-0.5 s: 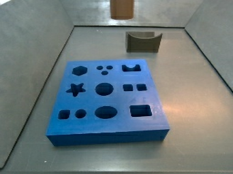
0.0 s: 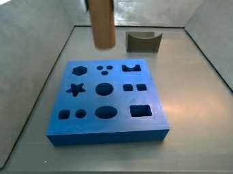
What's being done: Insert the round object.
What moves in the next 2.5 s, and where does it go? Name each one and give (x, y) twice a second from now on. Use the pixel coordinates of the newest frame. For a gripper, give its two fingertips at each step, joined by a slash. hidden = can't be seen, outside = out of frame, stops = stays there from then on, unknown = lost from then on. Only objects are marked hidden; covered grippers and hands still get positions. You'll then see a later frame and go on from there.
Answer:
brown cylindrical peg: (103, 19) (108, 42) (105, 61) (101, 68) (100, 70) (102, 75)
robot gripper: (86, 13)/(116, 11) (94, 40)/(121, 39) (92, 61)/(116, 60) (89, 68)/(112, 68) (88, 71)/(111, 70) (90, 76)/(113, 75)

